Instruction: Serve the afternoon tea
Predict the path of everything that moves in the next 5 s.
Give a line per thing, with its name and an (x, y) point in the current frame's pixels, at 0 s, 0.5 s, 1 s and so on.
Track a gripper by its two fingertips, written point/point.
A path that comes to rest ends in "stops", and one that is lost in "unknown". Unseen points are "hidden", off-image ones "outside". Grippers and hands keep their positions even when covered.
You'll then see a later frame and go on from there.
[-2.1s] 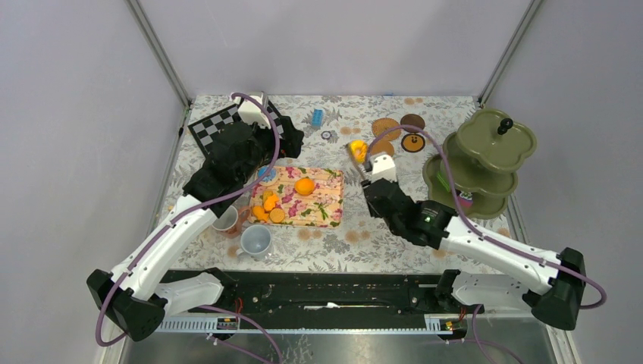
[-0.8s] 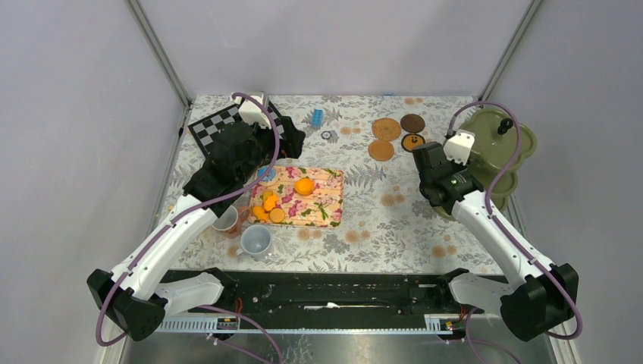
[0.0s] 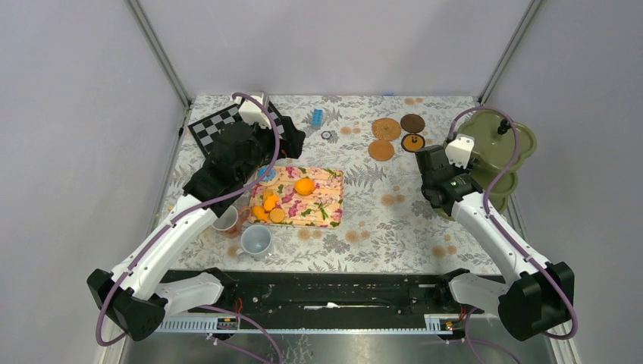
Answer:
metal tongs: hidden (448, 159) (402, 173) (336, 200) (322, 203) (344, 198) (371, 193) (404, 191) hidden hidden hidden
round orange bun: (304, 186) (304, 186) (304, 186) (304, 186) (304, 186) (331, 177) (362, 166) (400, 161) hidden hidden hidden
robot's right gripper: (443, 178)/(460, 184) (440, 177)/(460, 182) (399, 184)/(415, 182) (332, 216)/(345, 206) (329, 216)/(343, 205) (327, 214)/(337, 207) (339, 204)/(348, 199) (398, 205)/(409, 206) (430, 209)/(444, 213) (445, 199)/(458, 205) (455, 203)/(466, 211)

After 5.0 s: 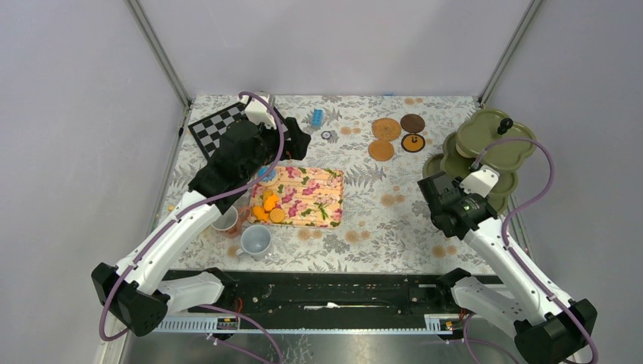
metal tongs: hidden hidden hidden hidden (465, 196) (402, 192) (336, 188) (292, 188) (282, 192) stops
robot's left gripper: (280, 133)/(309, 136) (280, 133)/(309, 136) (280, 133)/(309, 136) (281, 133)/(310, 136) (281, 133)/(310, 136) (281, 133)/(310, 136) (278, 132)/(308, 135) (260, 129)/(291, 129) (241, 133)/(272, 125) (230, 130)/(261, 120) (230, 131)/(261, 120)
robot's right gripper: (455, 203)/(466, 211) (468, 198)/(480, 207) (466, 198)/(480, 209) (466, 199)/(480, 211) (450, 208)/(464, 218) (403, 203)/(415, 206) (335, 202)/(349, 198) (297, 196)/(311, 188) (295, 216)/(307, 205) (287, 207)/(300, 197) (287, 206)/(300, 196)

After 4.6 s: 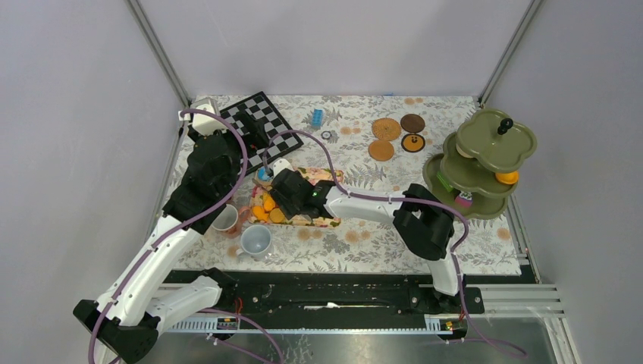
metal tongs: (278, 191) (278, 191) (278, 190) (335, 191) (402, 183) (440, 180) (445, 183) (450, 185) (424, 186) (363, 200) (315, 211)
blue iced donut: (265, 173) (265, 172) (265, 172) (321, 159) (409, 156) (459, 155) (462, 159) (466, 162) (465, 165) stops
robot's left gripper: (230, 130)/(261, 120) (230, 131)/(261, 121) (231, 131)/(262, 121) (232, 131)/(263, 121) (237, 132)/(268, 123) (242, 132)/(273, 125) (243, 132)/(274, 125) (246, 133)/(277, 126) stops
robot's right gripper: (287, 207)/(300, 197) (288, 205)/(299, 196) (289, 204)/(298, 196) (335, 203)/(347, 198) (413, 200)/(426, 202) (440, 200)/(452, 205) (439, 202)/(454, 209) (439, 201)/(456, 208) (431, 198)/(449, 203) (354, 220)/(366, 213) (309, 221)/(319, 210)

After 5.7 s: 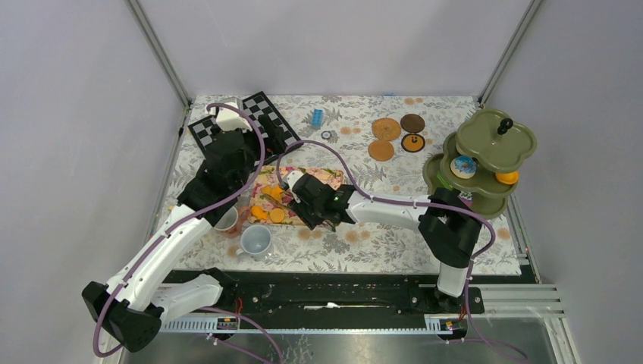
metal tongs: (296, 207) (307, 203) (311, 200) (314, 200) (337, 183) (401, 141) (440, 129) (461, 134) (477, 139) (476, 142) (444, 153)
orange fish-shaped pastry: (276, 194) (291, 184) (293, 178) (297, 178) (326, 157) (404, 112) (451, 103) (476, 109) (495, 116) (492, 122) (490, 125)
robot's right gripper: (306, 220)/(314, 211) (318, 215)/(326, 208) (319, 212)/(327, 205) (320, 213)/(328, 207) (334, 203)/(344, 198) (397, 163)/(410, 162) (443, 153)/(457, 156) (463, 159)/(477, 163) (468, 159)/(481, 162) (464, 159)/(483, 163) (454, 150)/(476, 153)

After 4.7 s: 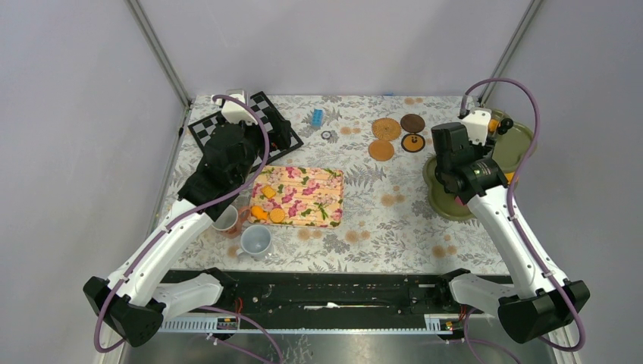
metal tongs: (476, 144) (405, 165) (332, 191) (306, 213) (300, 217) (303, 214) (315, 202) (361, 155) (459, 142) (464, 153) (462, 149)
round orange biscuit: (277, 215) (277, 215) (277, 215) (277, 215) (280, 212) (285, 206) (299, 190) (351, 130) (470, 116) hidden hidden
robot's right gripper: (462, 159)/(483, 163) (430, 145)/(451, 144) (333, 210)/(345, 200) (310, 225)/(323, 212) (306, 233)/(318, 219) (312, 230)/(321, 220) (315, 225)/(322, 218) (365, 173)/(376, 170) (454, 166)/(467, 169) (462, 176)/(474, 179) (458, 174)/(478, 179)

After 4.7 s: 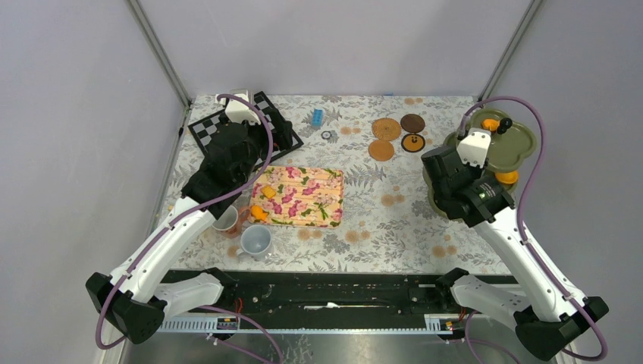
metal tongs: (463, 156) (461, 145) (356, 171) (303, 203) (291, 202) (295, 199) (339, 159) (446, 128) (485, 129) (465, 130) (455, 123)
rectangular orange biscuit: (268, 191) (268, 191) (268, 191) (268, 191) (269, 190) (276, 184) (321, 127) (452, 91) (502, 94) (483, 95) (472, 94)
robot's right gripper: (459, 177)/(472, 180) (455, 167)/(476, 171) (356, 182)/(369, 175) (306, 219)/(317, 207) (302, 217)/(310, 208) (304, 212)/(311, 206) (341, 180)/(350, 177) (438, 160)/(449, 162) (471, 162)/(482, 165) (455, 161)/(465, 164) (431, 134)/(440, 137)

